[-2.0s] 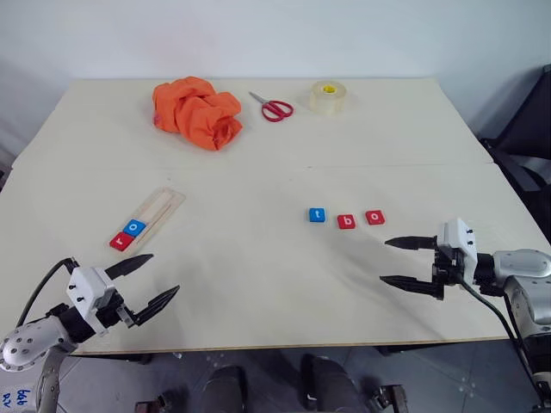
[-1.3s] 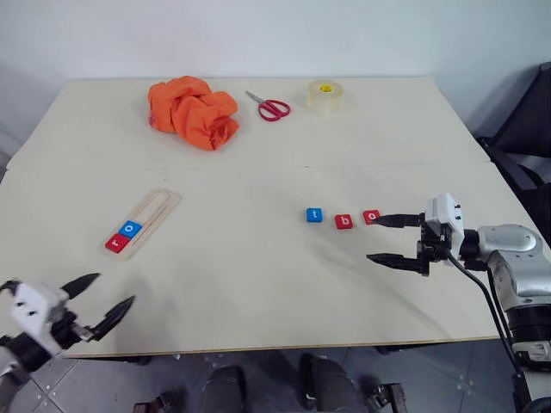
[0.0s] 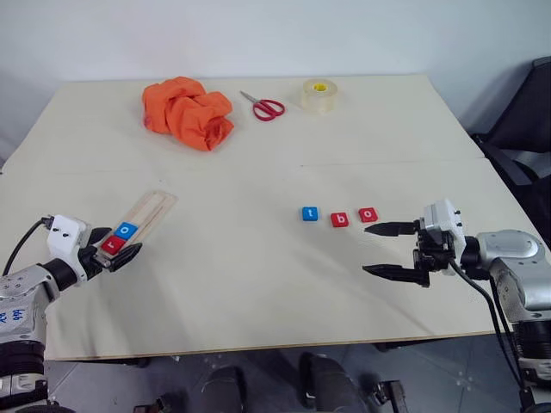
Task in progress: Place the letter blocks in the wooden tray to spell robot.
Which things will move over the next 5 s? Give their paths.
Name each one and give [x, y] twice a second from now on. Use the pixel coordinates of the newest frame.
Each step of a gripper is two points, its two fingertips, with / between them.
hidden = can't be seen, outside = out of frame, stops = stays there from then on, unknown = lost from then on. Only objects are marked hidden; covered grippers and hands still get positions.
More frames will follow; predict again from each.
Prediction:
wooden tray: [139, 226] [139, 226] [141, 227] [174, 235] [244, 250] [290, 261] [294, 272] stops
red letter r block: [113, 245] [113, 245] [116, 246] [145, 251] [212, 257] [255, 262] [260, 268] stops
blue letter o block: [126, 231] [126, 231] [128, 232] [160, 240] [230, 252] [274, 260] [278, 268] stops
left gripper: [112, 229]/[142, 244] [113, 230]/[143, 244] [114, 233]/[142, 246] [146, 238]/[166, 257] [219, 243]/[228, 273] [265, 247]/[269, 281] [270, 252]/[272, 290] [247, 227]/[251, 268] [234, 232]/[238, 274] [230, 240]/[232, 283] [229, 244]/[228, 288]
right gripper: [364, 230]/[362, 268] [364, 225]/[362, 263] [365, 222]/[362, 260] [365, 224]/[361, 261] [367, 232]/[359, 268] [373, 238]/[362, 274] [378, 240]/[365, 275] [385, 229]/[368, 261] [393, 224]/[370, 249] [399, 231]/[372, 252] [400, 228]/[370, 244]

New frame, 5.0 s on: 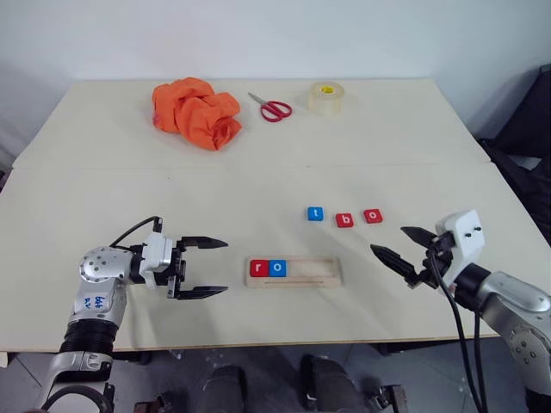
red letter b block: [344, 220] [344, 220] [344, 220] [340, 219] [350, 229] [370, 258] [369, 262] [367, 261] [365, 258] [347, 251] [318, 260]
left gripper: [229, 244]/[228, 288] [231, 250]/[231, 294] [232, 256]/[233, 301] [230, 256]/[232, 301] [216, 249]/[217, 293] [221, 242]/[223, 285] [221, 244]/[223, 286] [222, 250]/[224, 294] [221, 255]/[224, 300] stops
right gripper: [400, 228]/[370, 244] [379, 222]/[345, 237] [360, 216]/[325, 230] [350, 215]/[329, 222] [362, 227]/[342, 232] [379, 256]/[362, 262] [387, 251]/[353, 269] [379, 250]/[359, 272] [370, 250]/[361, 268] [349, 242]/[345, 260] [321, 251]/[318, 269]

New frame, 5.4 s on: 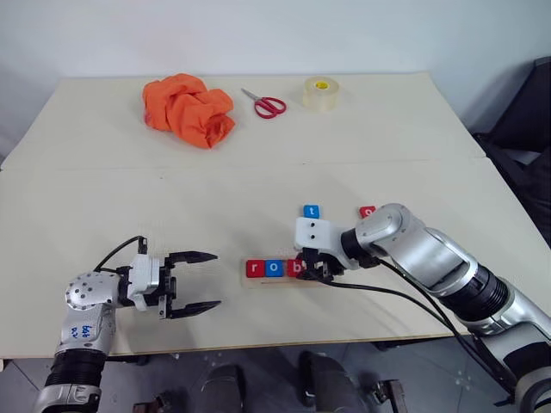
left gripper: [218, 257]/[221, 302] [215, 253]/[220, 298] [216, 250]/[220, 294] [215, 250]/[220, 295] [215, 248]/[221, 292] stops
right gripper: [298, 257]/[296, 276] [291, 250]/[289, 288] [292, 240]/[292, 267] [290, 249]/[290, 259] [296, 244]/[295, 254] [345, 236]/[335, 257] [420, 229]/[392, 246] [419, 221]/[386, 235] [398, 214]/[365, 224] [382, 209]/[351, 216] [375, 212]/[354, 216]

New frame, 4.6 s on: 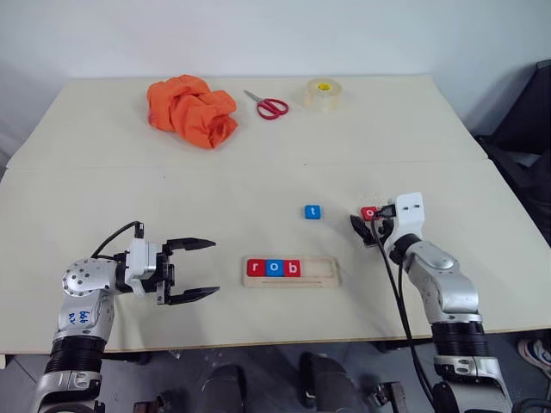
red letter o block: [370, 213] [365, 216] [377, 257] [371, 264] [373, 265] [366, 256] [328, 260] [311, 262] [308, 267] stops
left gripper: [216, 244]/[220, 287] [217, 244]/[220, 288] [217, 246]/[218, 290] [217, 244]/[219, 288] [222, 251]/[225, 295] [220, 257]/[226, 301] [219, 256]/[225, 300] [218, 257]/[225, 301] [218, 256]/[225, 301] [217, 252]/[226, 297] [218, 250]/[226, 294]
right gripper: [381, 209]/[350, 215] [374, 213]/[355, 216] [386, 253]/[365, 257] [382, 242]/[349, 258] [377, 244]/[369, 279] [368, 248]/[366, 266] [331, 250]/[329, 270] [313, 252]/[312, 272] [308, 256]/[309, 279] [306, 247]/[307, 281] [312, 268]/[310, 279]

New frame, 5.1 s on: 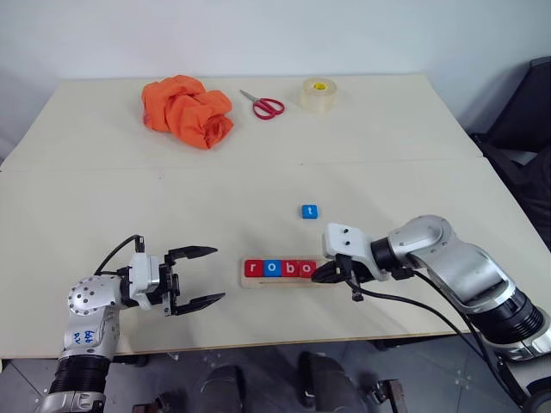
blue letter t block: [309, 212] [310, 212] [310, 212] [311, 212] [312, 212] [313, 212] [315, 212] [314, 212] [307, 212] [311, 215] [342, 231]
left gripper: [218, 250]/[226, 293] [218, 250]/[226, 293] [218, 249]/[226, 293] [218, 247]/[226, 291] [217, 245]/[225, 288] [217, 245]/[223, 289] [218, 245]/[222, 289] [215, 248]/[220, 293] [211, 249]/[218, 293] [209, 248]/[216, 293] [205, 247]/[210, 291]
right gripper: [313, 274]/[311, 279] [308, 271]/[306, 275] [312, 264]/[310, 267] [319, 256]/[318, 259] [333, 240]/[332, 243] [336, 227]/[323, 235] [338, 214]/[314, 228] [328, 207]/[303, 223] [314, 205]/[294, 215] [316, 210]/[300, 219] [348, 226]/[331, 235]

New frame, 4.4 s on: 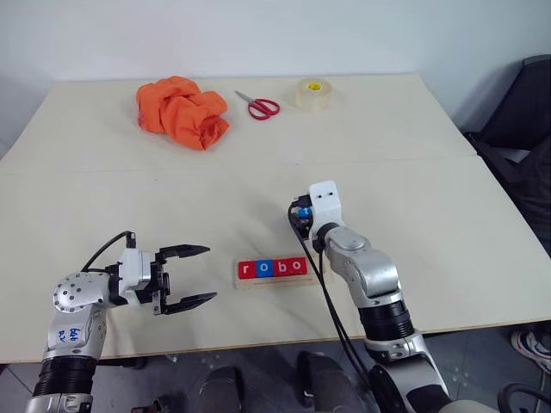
blue letter t block: [305, 212] [336, 228] [366, 244] [375, 255] [376, 256] [375, 255] [372, 252] [350, 248] [319, 260] [319, 265] [323, 266]
left gripper: [210, 249]/[217, 293] [206, 247]/[211, 291] [201, 245]/[205, 289] [194, 250]/[196, 293] [195, 259]/[196, 303] [197, 266]/[197, 312] [198, 272]/[198, 320] [201, 268]/[204, 317] [203, 268]/[206, 315] [203, 272]/[205, 320] [202, 253]/[213, 296]
right gripper: [310, 206]/[294, 216] [342, 223]/[325, 232] [374, 239]/[357, 248] [384, 250]/[365, 256] [389, 244]/[364, 262] [380, 239]/[369, 271] [370, 240]/[365, 264] [342, 238]/[341, 257] [312, 250]/[311, 268] [309, 252]/[310, 278] [317, 245]/[320, 282]

